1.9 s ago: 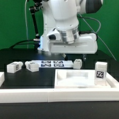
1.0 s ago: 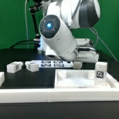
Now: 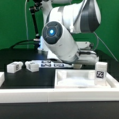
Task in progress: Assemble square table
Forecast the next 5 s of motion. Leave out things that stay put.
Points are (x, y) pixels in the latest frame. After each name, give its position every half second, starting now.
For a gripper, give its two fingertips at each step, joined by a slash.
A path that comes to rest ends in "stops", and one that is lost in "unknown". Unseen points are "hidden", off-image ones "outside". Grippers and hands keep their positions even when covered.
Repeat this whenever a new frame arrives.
white table leg: (78, 64) (78, 64) (76, 60) (74, 56) (72, 52) (72, 53) (70, 52) (68, 51) (64, 50) (62, 51) (60, 52)
gripper: (72, 64)/(84, 65) (75, 65)/(81, 65) (73, 61)/(80, 61) (71, 55)/(78, 54) (68, 53)/(75, 53) (68, 51)/(76, 50) (66, 50)/(73, 50) (64, 48)/(72, 47) (59, 46)/(68, 45) (55, 46)/(64, 46) (49, 45)/(58, 46)

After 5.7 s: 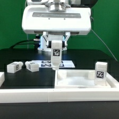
white table leg: (57, 54) (57, 56) (59, 59) (62, 63) (63, 65) (62, 68) (63, 70) (64, 72) (64, 73) stops
white square tabletop: (81, 80) (81, 80) (81, 80) (81, 80) (81, 80) (81, 80) (80, 80) (78, 80) (77, 80) stops
gripper: (51, 47)/(61, 47) (52, 48)/(62, 48) (52, 52)/(62, 52) (57, 55)/(67, 55) (58, 59)/(68, 58) (57, 61)/(67, 61) (58, 64)/(68, 64) (58, 66)/(68, 67) (58, 67)/(69, 67) (52, 67)/(75, 68) (50, 62)/(73, 63)

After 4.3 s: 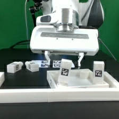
white table leg: (65, 73) (65, 73) (65, 73) (65, 73) (65, 73) (64, 72) (61, 72) (60, 72) (59, 72) (64, 72) (68, 72)
white square tabletop: (77, 80) (77, 80) (77, 80) (77, 80) (77, 80) (77, 80) (76, 80) (76, 80) (76, 81) (79, 80) (83, 80)
white table leg: (99, 73) (99, 73) (99, 73) (99, 73) (99, 73) (99, 73) (98, 73) (97, 73) (97, 73) (101, 73) (104, 73)
gripper: (53, 67)/(74, 68) (51, 65)/(74, 66) (52, 61)/(75, 61) (57, 64)/(79, 62) (55, 65)/(77, 63) (49, 64)/(72, 62) (52, 65)/(67, 64) (53, 65)/(63, 64) (53, 65)/(63, 64) (57, 65)/(66, 65) (63, 65)/(69, 66)

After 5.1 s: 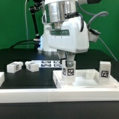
white table leg: (69, 73) (70, 73) (71, 73) (71, 73) (71, 73) (71, 73) (71, 73) (70, 73) stops
white square tabletop: (83, 81) (83, 81) (83, 81) (83, 81) (83, 81) (83, 81) (83, 81) (83, 81) (83, 81) (85, 81) (86, 81)
gripper: (64, 65)/(69, 66) (68, 64)/(70, 66) (67, 63)/(72, 67) (64, 64)/(77, 66) (60, 64)/(81, 65) (61, 65)/(83, 65) (65, 65)/(76, 65) (65, 65)/(75, 65) (64, 65)/(74, 65) (66, 65)/(73, 66) (67, 65)/(72, 66)

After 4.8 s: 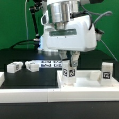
gripper: (67, 65)/(72, 66) (68, 65)/(71, 66) (64, 64)/(77, 66) (61, 64)/(80, 65) (58, 66)/(81, 65) (58, 67)/(79, 65) (64, 66)/(74, 65) (63, 66)/(73, 66) (64, 66)/(72, 67) (66, 66)/(71, 67) (66, 65)/(71, 68)

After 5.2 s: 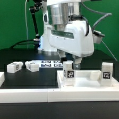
gripper: (65, 64)/(74, 69) (63, 64)/(79, 67) (60, 65)/(82, 66) (58, 67)/(81, 66) (63, 67)/(75, 66) (64, 67)/(74, 66) (64, 67)/(73, 68) (65, 66)/(71, 68) (66, 66)/(70, 69) (65, 65)/(75, 70) (62, 66)/(79, 69)

